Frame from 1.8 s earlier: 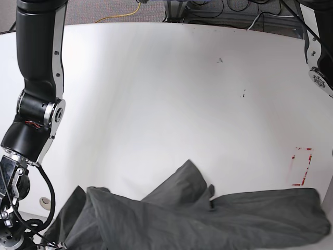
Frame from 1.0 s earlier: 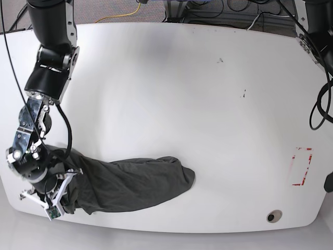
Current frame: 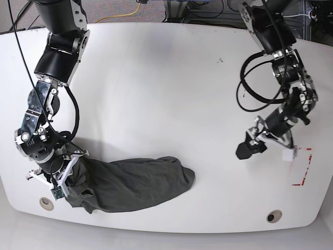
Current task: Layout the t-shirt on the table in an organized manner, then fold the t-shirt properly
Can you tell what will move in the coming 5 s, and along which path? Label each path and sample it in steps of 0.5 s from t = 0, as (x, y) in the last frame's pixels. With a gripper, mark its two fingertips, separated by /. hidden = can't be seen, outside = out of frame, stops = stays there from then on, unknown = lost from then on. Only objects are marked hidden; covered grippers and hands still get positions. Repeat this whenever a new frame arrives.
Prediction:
robot's left gripper: (248, 153)/(237, 159) (198, 157)/(182, 159) (196, 159)/(182, 165) (189, 165)/(175, 171) (189, 164)/(175, 170) (183, 164)/(171, 171) (184, 166)/(172, 173) (179, 165)/(167, 173) (177, 162)/(165, 169) (180, 165)/(169, 171) (178, 172)/(177, 172)
robot's right gripper: (71, 185)/(70, 186) (72, 185)/(71, 185) (72, 182)/(71, 183) (74, 182)/(74, 183) (76, 182)/(75, 182) (77, 182)/(76, 183) stops

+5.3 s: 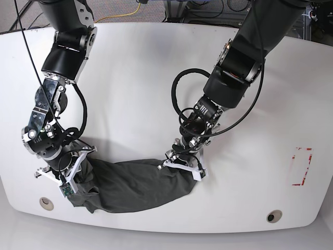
dark grey t-shirt: (126, 184) (125, 173) (143, 155) (151, 176) (160, 178) (168, 181) (174, 157) (178, 114) (181, 111) stops
robot's left gripper: (173, 172)/(172, 172) (205, 180)/(205, 181) (257, 189)/(257, 189) (301, 214)/(300, 214) (329, 240)/(329, 240) (327, 225)/(326, 225) (316, 146)/(315, 146) (308, 105)/(308, 105) (316, 86)/(310, 93) (313, 90)/(305, 96) (282, 121)/(273, 125)
robot's right gripper: (80, 183)/(79, 183) (73, 192)/(72, 193) (54, 197)/(53, 198) (46, 220)/(45, 220) (35, 247)/(34, 247) (43, 221)/(42, 221) (70, 145)/(69, 145) (78, 120)/(77, 120) (79, 115)/(78, 115) (80, 115)/(80, 115) (84, 115)/(83, 115)

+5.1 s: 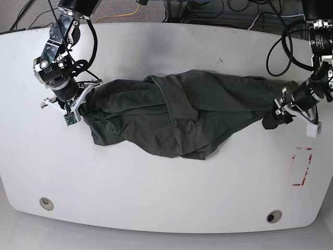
robot's left gripper: (276, 128)/(267, 132) (258, 152)/(246, 154) (243, 150)/(230, 148) (245, 145)/(236, 135) (239, 135)/(232, 123) (239, 134)/(232, 123) (244, 132)/(237, 121) (250, 131)/(242, 122) (249, 133)/(240, 124) (246, 129)/(237, 122) (244, 127)/(235, 119)

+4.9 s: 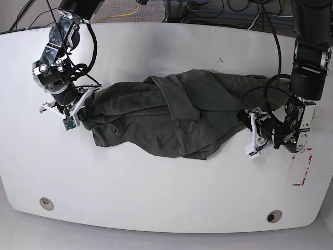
dark grey t-shirt: (185, 110) (185, 110) (185, 110) (186, 130) (188, 155) (191, 181) (195, 214) (195, 196) (195, 177) (192, 155) (182, 122)
robot's left gripper: (245, 127)/(237, 120) (236, 125)/(231, 119) (233, 123)/(232, 123) (235, 148)/(235, 148) (263, 195)/(262, 195) (295, 245)/(295, 245) outside outside outside (325, 178)/(325, 178) (319, 116)/(318, 116)
robot's right gripper: (83, 120)/(82, 121) (83, 120)/(82, 121) (83, 120)/(83, 121) (81, 128)/(80, 129) (67, 157)/(66, 157) (55, 195)/(54, 195) (47, 235)/(46, 235) outside (44, 211)/(43, 211) (61, 145)/(60, 145) (80, 109)/(79, 110)

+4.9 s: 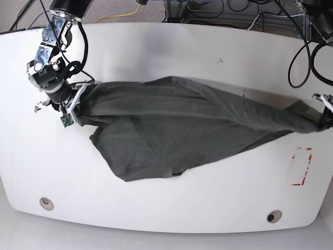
dark grey t-shirt: (180, 124) (190, 113) (194, 105) (194, 102) stops
robot's left gripper: (320, 127)/(320, 127) (316, 89)/(316, 89) (316, 72)/(311, 70) (316, 66)/(309, 63) (306, 107)/(292, 100) (287, 111)/(274, 106) (270, 110)/(257, 106) (271, 109)/(258, 107) (280, 113)/(266, 110) (283, 105)/(269, 101) (275, 97)/(262, 94)
robot's right gripper: (77, 115)/(76, 115) (83, 97)/(82, 98) (83, 86)/(82, 86) (85, 81)/(84, 81) (86, 81)/(85, 81) (86, 82)/(85, 82) (87, 81)/(87, 82) (87, 84)/(86, 85) stops

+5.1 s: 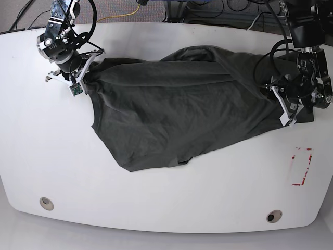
dark grey t-shirt: (194, 102) (194, 102) (194, 102) (194, 102) (198, 103) (204, 100) (207, 94) stops
robot's left gripper: (274, 97)/(261, 94) (269, 99)/(266, 98) (267, 99)/(266, 99) (269, 107)/(269, 107) (295, 77)/(295, 76) (306, 37)/(305, 37) (303, 17)/(301, 16) (311, 25)/(302, 19) (330, 80)/(321, 75) outside/(324, 74) (332, 47)/(316, 48)
robot's right gripper: (87, 84)/(86, 85) (87, 84)/(86, 85) (89, 84)/(88, 85) (89, 87)/(88, 87) (89, 88)/(88, 88) (89, 88)/(88, 88) (89, 88)/(88, 88) (89, 88)/(88, 88) (90, 78)/(89, 78) stops

